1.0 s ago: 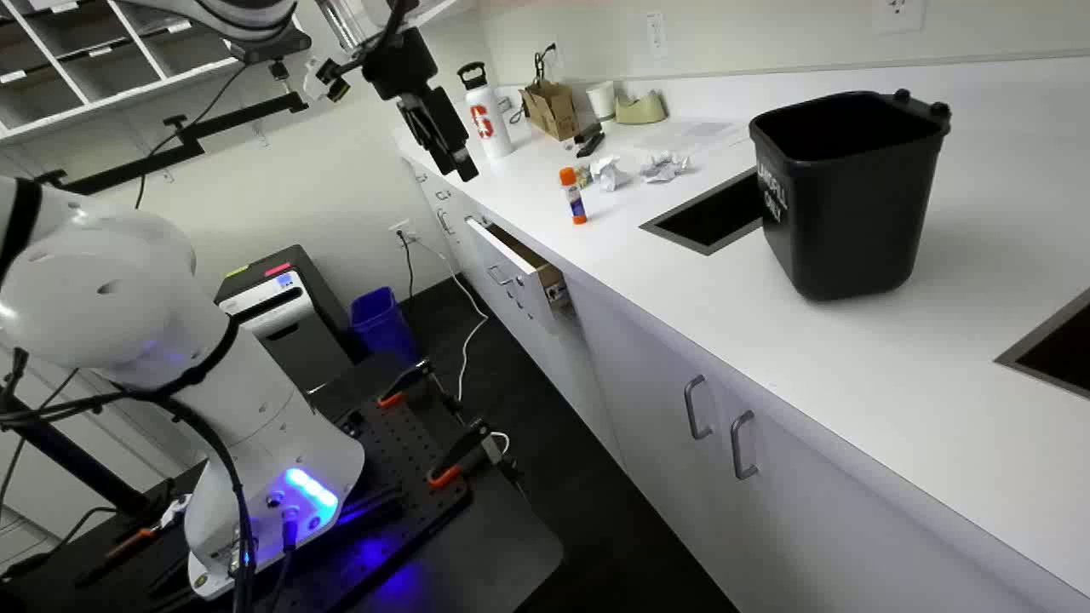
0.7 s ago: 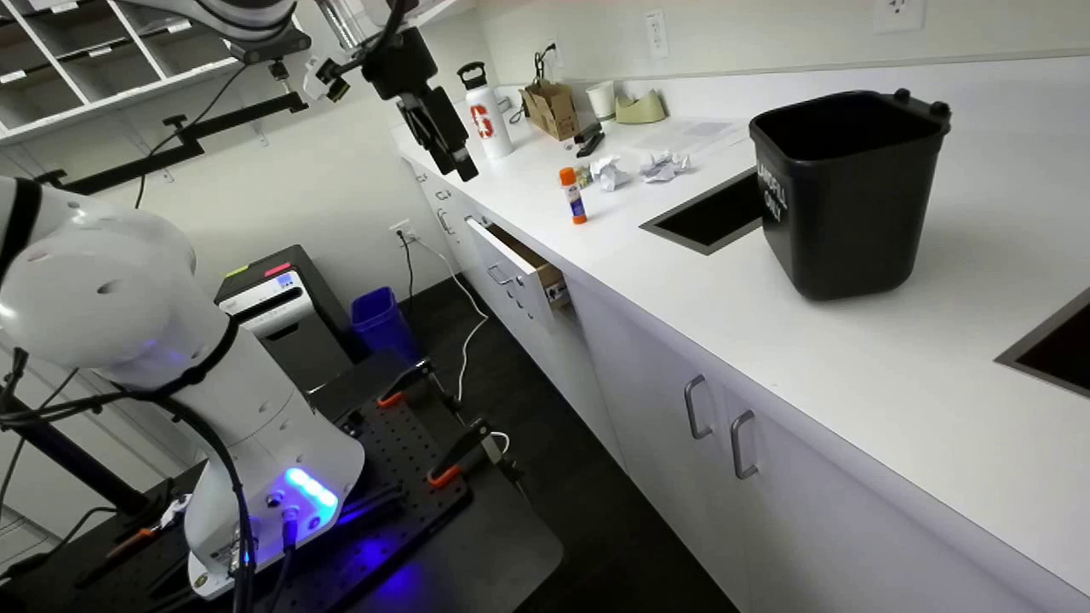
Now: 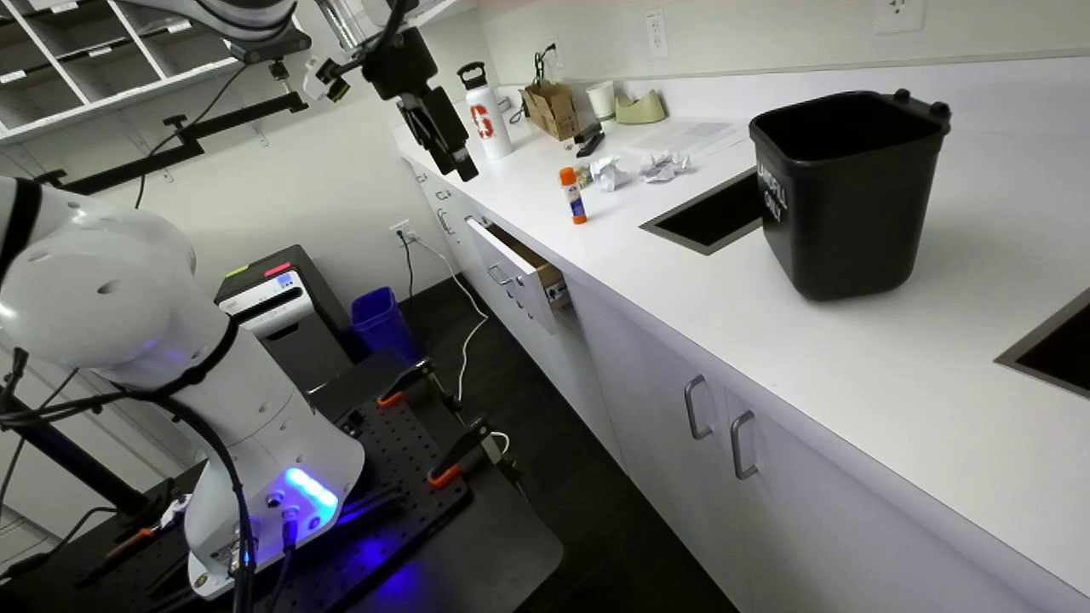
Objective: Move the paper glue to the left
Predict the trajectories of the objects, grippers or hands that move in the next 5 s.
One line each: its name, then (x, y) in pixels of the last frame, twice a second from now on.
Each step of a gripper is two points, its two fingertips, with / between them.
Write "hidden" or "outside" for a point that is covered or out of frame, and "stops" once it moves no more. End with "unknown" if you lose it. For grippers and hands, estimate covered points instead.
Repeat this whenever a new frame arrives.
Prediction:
glue stick with orange cap: (574, 196) (574, 196) (574, 196) (574, 196) (574, 196) (574, 196) (574, 196) (574, 196) (575, 196) (552, 165) (525, 140)
gripper: (473, 176)/(451, 172) (482, 156)/(458, 154) (511, 127)/(484, 129) (522, 141)/(495, 141) (538, 158)/(509, 156) (559, 169)/(532, 168) (576, 179)/(550, 178) (587, 188)/(567, 186) (584, 191)/(575, 190) (565, 157)/(556, 158) (520, 129)/(509, 131)

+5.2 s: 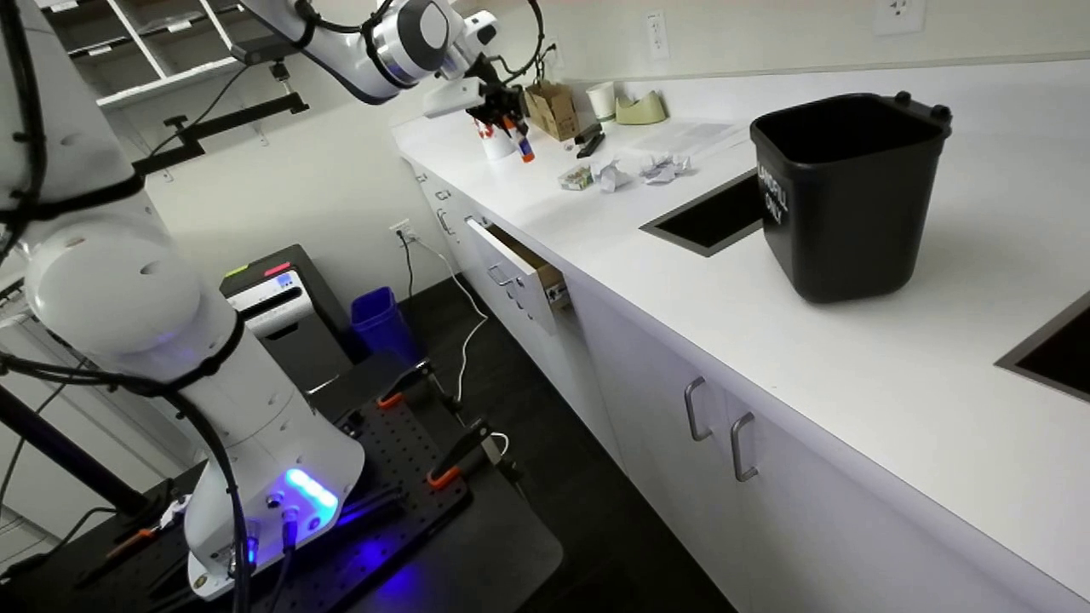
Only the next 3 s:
glue stick with orange cap: (519, 140) (512, 142) (501, 145) (512, 157) (521, 167) stops
gripper: (525, 130)/(514, 132) (512, 132)/(502, 136) (508, 139)/(497, 143) (521, 154)/(511, 158) (525, 161)/(515, 165) (529, 159)/(513, 165) (534, 148)/(503, 160)

